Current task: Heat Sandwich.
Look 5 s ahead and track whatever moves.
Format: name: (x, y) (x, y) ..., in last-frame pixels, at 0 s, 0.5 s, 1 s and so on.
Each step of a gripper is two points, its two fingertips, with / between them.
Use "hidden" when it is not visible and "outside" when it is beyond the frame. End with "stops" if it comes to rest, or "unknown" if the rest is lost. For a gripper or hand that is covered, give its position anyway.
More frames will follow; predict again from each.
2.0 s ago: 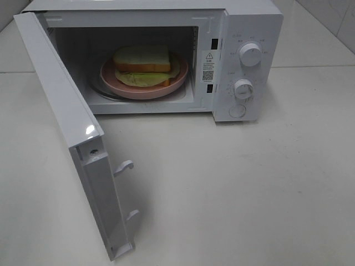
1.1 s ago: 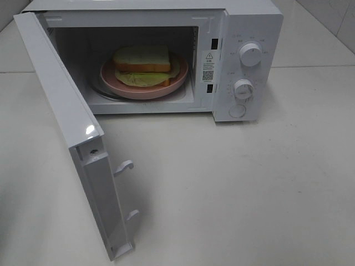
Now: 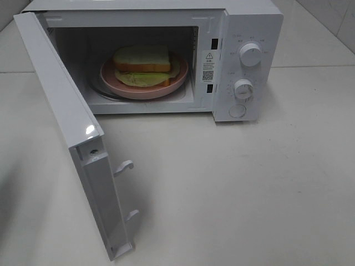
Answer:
white microwave door: (72, 125) (72, 125) (80, 121) (114, 102) (120, 91) (127, 81) (130, 74) (129, 71) stops
left gripper: outside outside (38, 82)/(40, 86) (79, 75)/(82, 79) (116, 63)/(119, 67) (153, 52)/(157, 55) (186, 45)/(190, 47) (207, 44)/(211, 46) (216, 45)/(219, 47) (214, 43)/(218, 46) (210, 51)/(215, 53)

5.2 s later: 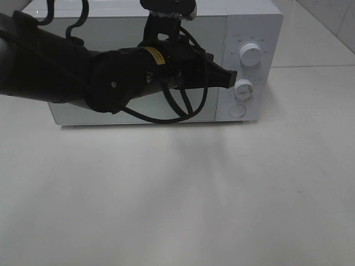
left gripper: (209, 57)/(213, 59) (214, 83)/(219, 85) (180, 132)/(185, 135) (102, 95)/(106, 98) (1, 74)/(5, 76) outside outside outside outside outside outside

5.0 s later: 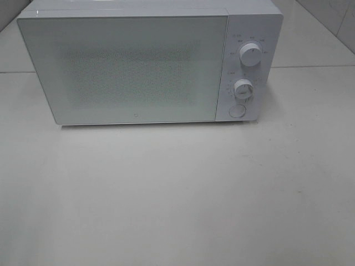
right gripper: outside outside outside outside outside outside (340, 44)/(354, 44) (311, 62)/(333, 62) (282, 80)/(312, 81) (255, 99)/(289, 100) (241, 108)/(276, 109)

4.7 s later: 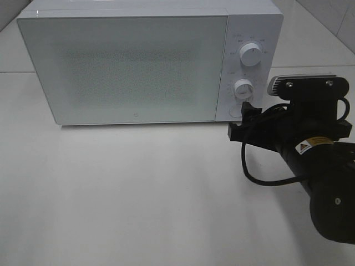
right gripper: (245, 108)/(279, 108) (238, 104)/(272, 104) (230, 90)/(263, 91) (225, 88)/(257, 89) (223, 88)/(255, 90) (230, 88)/(253, 90) (233, 87)/(252, 90) (234, 85)/(251, 93) (236, 82)/(250, 95) (241, 80)/(246, 98) (244, 80)/(242, 98)

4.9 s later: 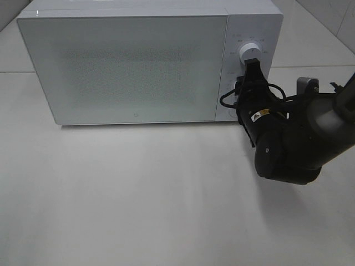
right gripper: (243, 80)/(243, 98) (246, 80)/(240, 98) (246, 80)/(240, 98) (242, 77)/(235, 103) (240, 72)/(231, 109) (242, 83)/(238, 122) (241, 100)/(249, 124) (239, 118)/(260, 122) (279, 118)/(297, 121) outside outside

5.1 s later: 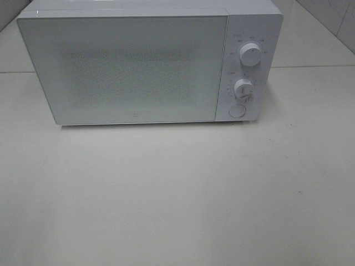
right gripper: outside outside outside outside outside outside (327, 64)/(332, 65) (300, 85)/(305, 86) (268, 110)/(272, 111) (242, 130)/(246, 131) (240, 126)/(244, 128)

